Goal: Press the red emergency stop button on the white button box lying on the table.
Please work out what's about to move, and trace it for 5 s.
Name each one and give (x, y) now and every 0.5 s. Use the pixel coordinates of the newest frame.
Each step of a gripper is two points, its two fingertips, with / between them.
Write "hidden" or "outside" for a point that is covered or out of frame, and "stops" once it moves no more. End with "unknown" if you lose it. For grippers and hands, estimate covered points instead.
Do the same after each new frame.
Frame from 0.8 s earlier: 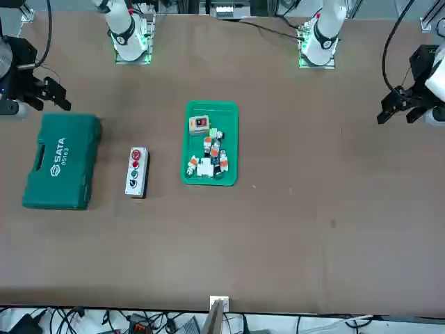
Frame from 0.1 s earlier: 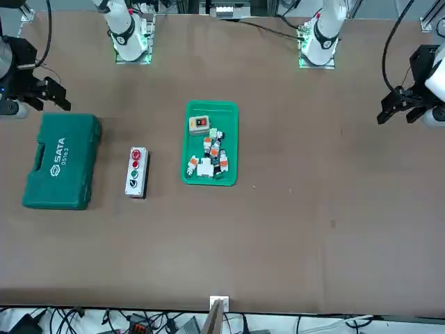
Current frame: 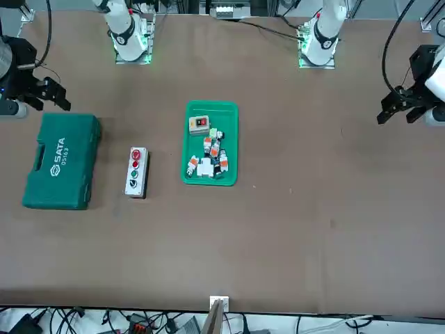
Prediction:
left gripper: (69, 109)/(40, 109) (68, 110)/(40, 109) (68, 112)/(44, 112) (67, 113)/(52, 113) (68, 111)/(64, 111) (88, 116)/(84, 117) (117, 140)/(113, 141) (124, 145)/(121, 146) (131, 150)/(129, 151) (137, 154)/(134, 155) (138, 154)/(135, 155)

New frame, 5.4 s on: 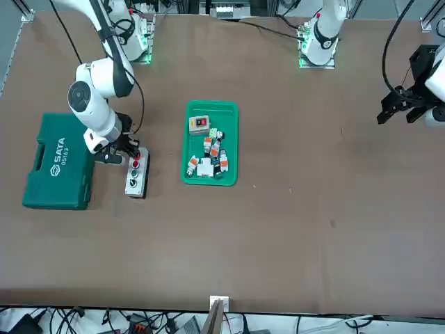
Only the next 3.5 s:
left gripper: (138, 154)/(135, 155) (138, 154)/(135, 155) (139, 156)/(136, 157) (139, 155)/(136, 156) (120, 142)/(117, 143) (92, 136)/(87, 137) (64, 128)/(43, 125) (64, 118)/(35, 116)

